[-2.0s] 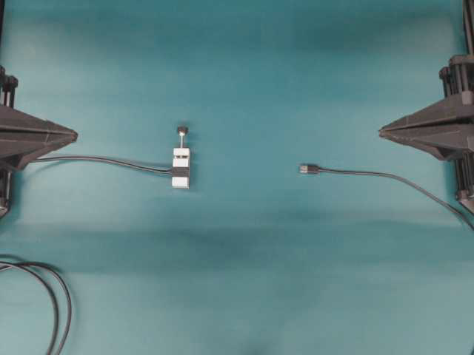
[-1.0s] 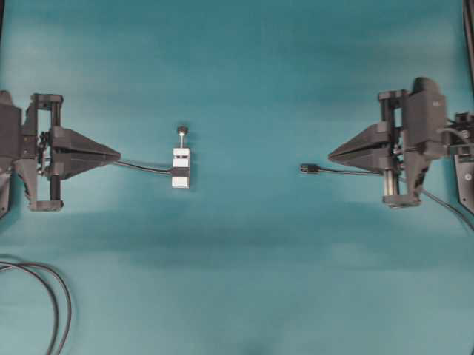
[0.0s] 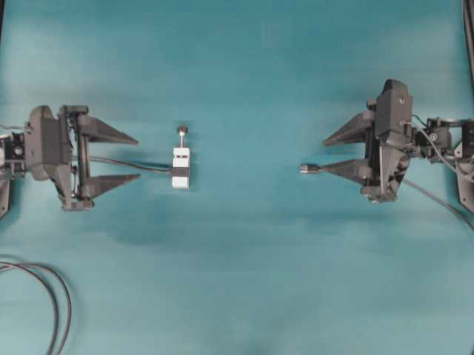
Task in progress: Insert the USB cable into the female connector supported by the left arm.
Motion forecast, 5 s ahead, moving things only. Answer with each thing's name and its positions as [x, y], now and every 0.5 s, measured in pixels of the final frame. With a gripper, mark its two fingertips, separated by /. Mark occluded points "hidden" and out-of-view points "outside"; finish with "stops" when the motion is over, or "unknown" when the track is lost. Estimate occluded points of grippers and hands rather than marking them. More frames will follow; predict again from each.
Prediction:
black USB cable plug: [310, 169] [310, 169] [310, 169] [310, 169] [310, 170] [310, 170] [311, 175] [304, 173] [277, 167] hidden hidden
robot's left gripper: [139, 136]/[141, 180] [142, 137]/[144, 180] [142, 138]/[144, 181] [142, 139]/[144, 182] [144, 139]/[146, 181] [145, 139]/[146, 182] [145, 140]/[146, 182] [150, 140]/[151, 182] [160, 145]/[162, 186] [162, 146]/[164, 187] [165, 147]/[166, 188]
robot's right gripper: [324, 166]/[328, 134] [314, 171]/[318, 141] [315, 175]/[318, 147] [317, 182]/[320, 154] [319, 183]/[320, 167] [319, 183]/[320, 168] [317, 182]/[317, 170] [308, 179]/[309, 165] [280, 173]/[281, 159] [242, 179]/[243, 166] [218, 180]/[219, 167]

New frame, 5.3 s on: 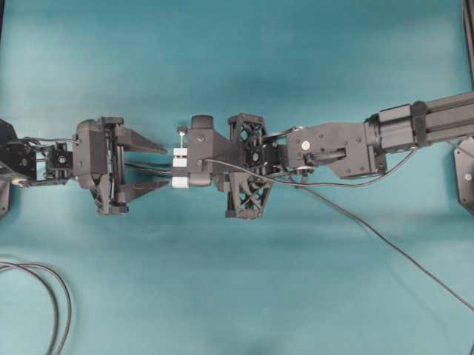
robot's right gripper: [211, 180]/[211, 167] [201, 178]/[201, 165] [199, 175]/[199, 162] [196, 175]/[197, 162] [196, 177]/[196, 164] [196, 178]/[196, 165] [195, 177]/[196, 164] [190, 176]/[190, 163] [186, 176]/[186, 163] [183, 176]/[182, 163] [183, 177]/[182, 163]

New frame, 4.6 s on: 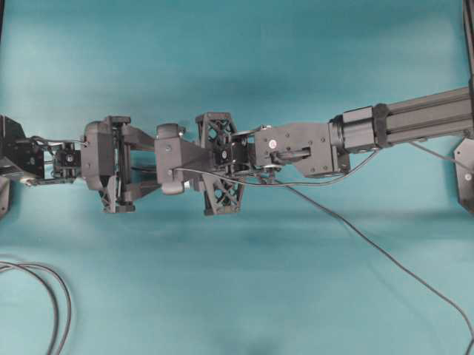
robot's left gripper: [180, 145]/[180, 186] [180, 146]/[181, 187] [181, 150]/[181, 191] [174, 158]/[172, 199] [163, 157]/[161, 198] [150, 152]/[149, 195] [119, 144]/[117, 190] [81, 141]/[77, 189] [72, 139]/[68, 188] stops
robot's right gripper: [183, 176]/[182, 163] [184, 177]/[183, 163] [186, 180]/[184, 161] [192, 187]/[191, 158] [208, 186]/[207, 157] [233, 182]/[232, 151] [280, 178]/[279, 145] [350, 168]/[348, 133] [402, 163]/[400, 126] [396, 167]/[395, 132] [396, 167]/[395, 132]

